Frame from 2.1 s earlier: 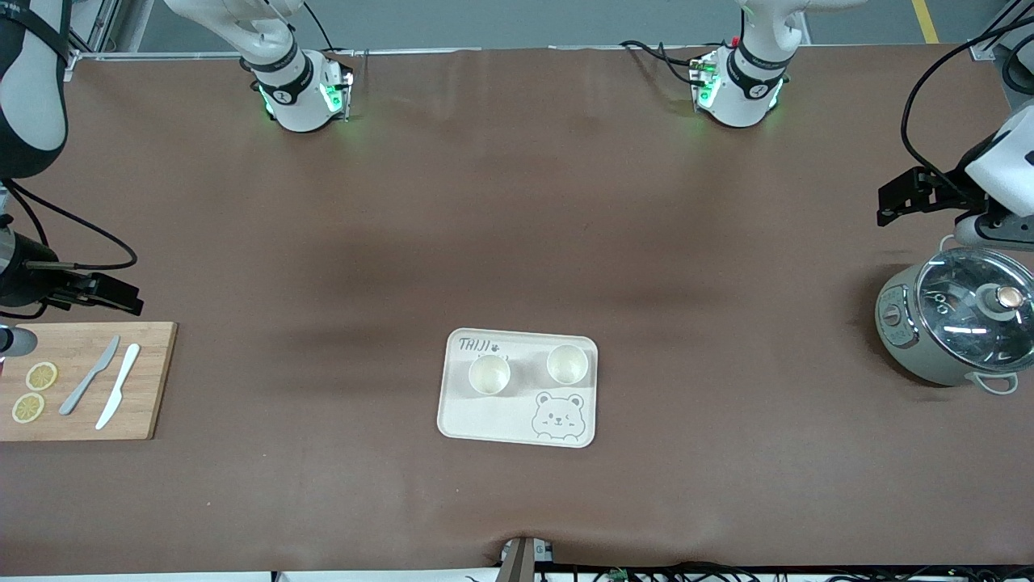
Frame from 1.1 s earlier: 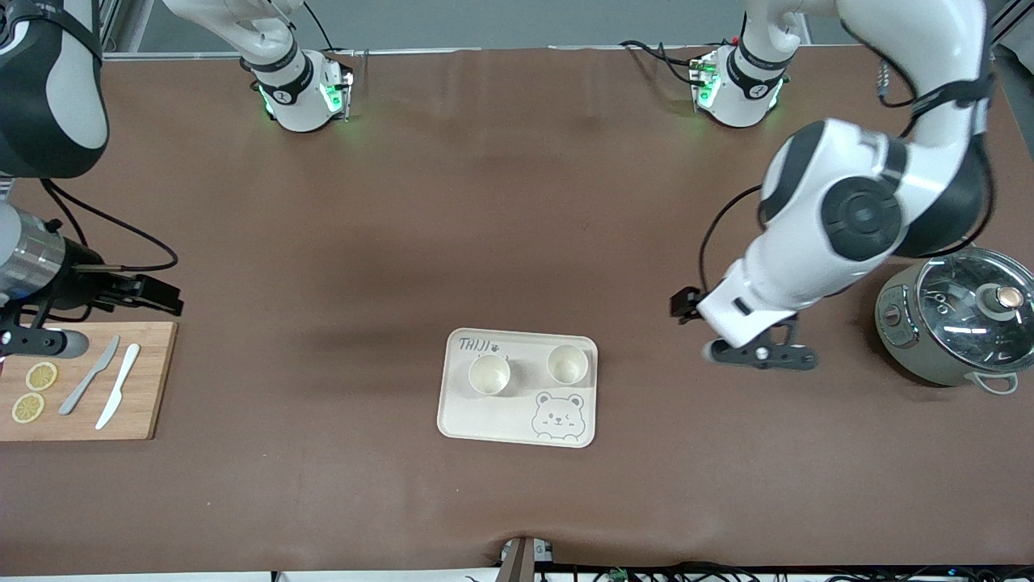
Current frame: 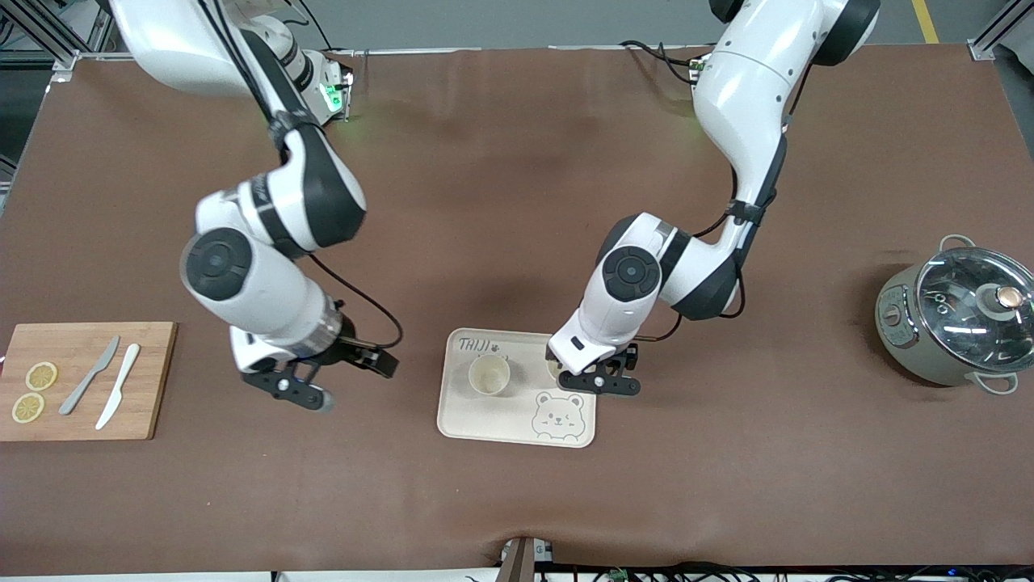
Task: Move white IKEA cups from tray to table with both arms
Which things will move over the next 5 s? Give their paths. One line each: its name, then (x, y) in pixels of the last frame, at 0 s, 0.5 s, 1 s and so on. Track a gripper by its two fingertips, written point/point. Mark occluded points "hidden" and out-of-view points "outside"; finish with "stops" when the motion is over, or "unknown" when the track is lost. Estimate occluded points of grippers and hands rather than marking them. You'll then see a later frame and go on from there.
white cup: (489, 375) (489, 375) (489, 375) (489, 375) (489, 375) (489, 375) (489, 375) (489, 375) (485, 375) (481, 375) (426, 364)
white cup: (567, 364) (567, 364) (567, 364) (564, 365) (561, 366) (591, 362) (661, 351) (731, 340) (764, 324) (767, 304) (758, 295)
robot's left gripper: (560, 365)/(607, 370) (554, 371)/(600, 377) (560, 376)/(606, 381) (560, 381)/(600, 381) (563, 370)/(569, 369) (581, 370)/(583, 370) (639, 361)/(641, 361) (743, 343)/(745, 343) (782, 329)/(784, 328) (782, 307)/(784, 306) (768, 297)/(770, 297)
robot's right gripper: (340, 353)/(387, 371) (400, 368)/(442, 385) (421, 368)/(463, 383) (439, 367)/(480, 379) (450, 366)/(491, 377) (449, 368)/(489, 379) (449, 369)/(490, 379) (461, 373)/(484, 378) (472, 376)/(474, 376) (471, 379)/(473, 380) (435, 372)/(437, 373)

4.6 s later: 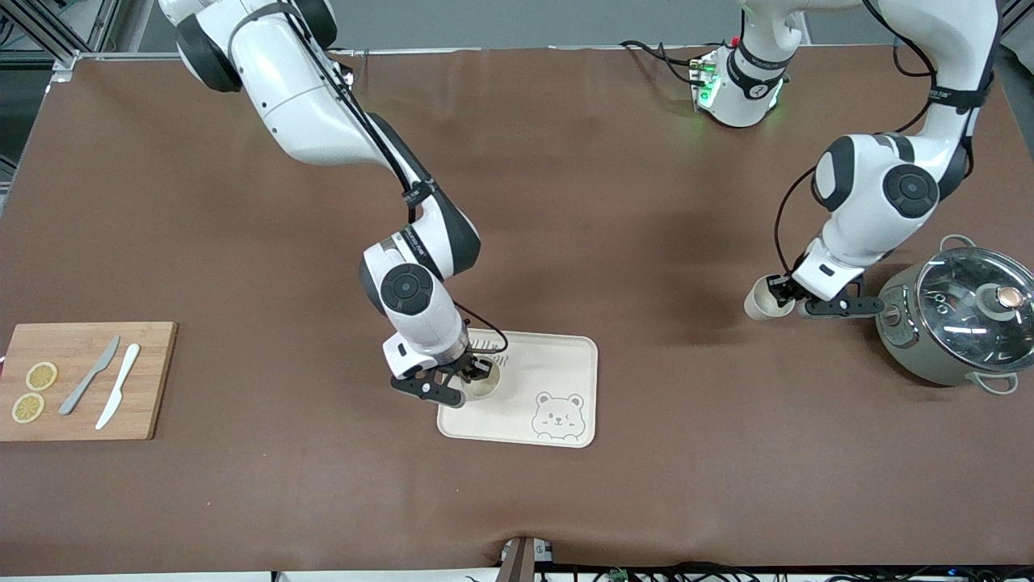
white cup: (480, 375) (411, 361) (341, 347) (267, 337) (244, 343) (254, 351) (263, 359) stops
white cup: (767, 299) (755, 294) stops
robot's left gripper: (780, 304)/(781, 304) (766, 296)/(768, 296) (754, 296)/(755, 296) (763, 298)/(765, 298) (764, 298)/(766, 298) (761, 297)/(763, 297) (760, 297)/(761, 297) (757, 297)/(772, 297) (746, 293)/(786, 293) (764, 273)/(809, 271) (809, 262)/(863, 260)
robot's right gripper: (466, 377)/(469, 377) (414, 367)/(416, 368) (328, 346)/(331, 346) (243, 342)/(246, 342) (230, 351)/(232, 350) (245, 359)/(248, 359) (252, 367)/(254, 367) (254, 370)/(256, 369) (246, 372)/(263, 369) (225, 374)/(269, 365) (202, 379)/(248, 370)

